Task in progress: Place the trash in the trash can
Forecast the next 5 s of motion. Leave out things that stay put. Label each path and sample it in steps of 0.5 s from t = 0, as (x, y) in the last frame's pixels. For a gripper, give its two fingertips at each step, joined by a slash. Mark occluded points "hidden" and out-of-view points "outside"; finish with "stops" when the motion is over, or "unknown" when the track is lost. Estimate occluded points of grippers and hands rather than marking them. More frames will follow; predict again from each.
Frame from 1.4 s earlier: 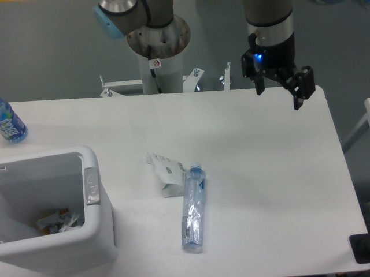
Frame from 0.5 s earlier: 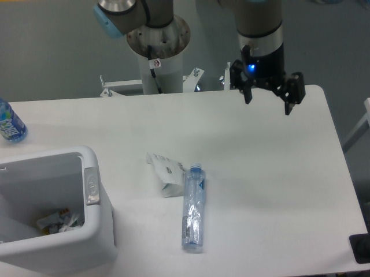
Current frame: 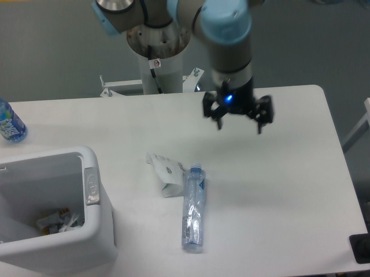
white plastic wrapper: (167, 175) (167, 175) (167, 175) (167, 175) (167, 175) (167, 175) (168, 176) (164, 174) (161, 173) (151, 166) (100, 166)
gripper: (261, 128)/(224, 125) (210, 159)/(176, 160) (175, 167)/(144, 168) (174, 170)/(144, 171) (180, 170)/(150, 172) (178, 171)/(155, 173) (171, 171)/(168, 171) (175, 165)/(174, 166) (174, 167)/(173, 167) (175, 160)/(174, 160) (126, 163)/(124, 162)

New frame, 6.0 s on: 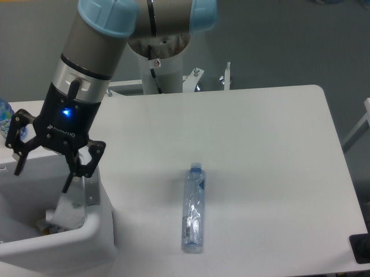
white plastic wrapper: (69, 209) (69, 212) (70, 212) (71, 225) stops
gripper: (70, 187)/(19, 169) (140, 186)/(89, 185) (219, 176)/(175, 179) (241, 188)/(202, 182) (230, 220)/(196, 213) (212, 233)/(179, 227) (209, 240)/(176, 235) (213, 241)/(181, 236) (204, 241)/(185, 238) (205, 240)/(187, 237) (210, 240)/(189, 237)

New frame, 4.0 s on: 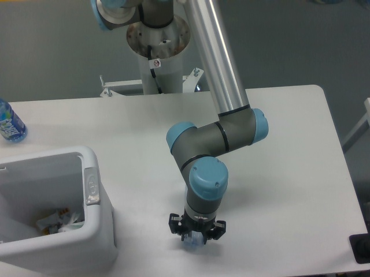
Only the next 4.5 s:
white plastic wrapper: (71, 225) (71, 225) (71, 225) (71, 225) (71, 225) (71, 225) (71, 225) (71, 225) (76, 216) (76, 216)
clear empty plastic bottle: (194, 208) (193, 210) (193, 211) (178, 212) (137, 211) (85, 208) (32, 205) (55, 205) (54, 219) (53, 220)
gripper: (204, 241)/(185, 238) (205, 240)/(187, 237) (210, 240)/(189, 237) (206, 238)/(180, 236) (164, 232)/(131, 227) (116, 226)/(79, 216) (46, 229)/(10, 215) (42, 235)/outside (97, 221)/(36, 206) (222, 178)/(170, 188)

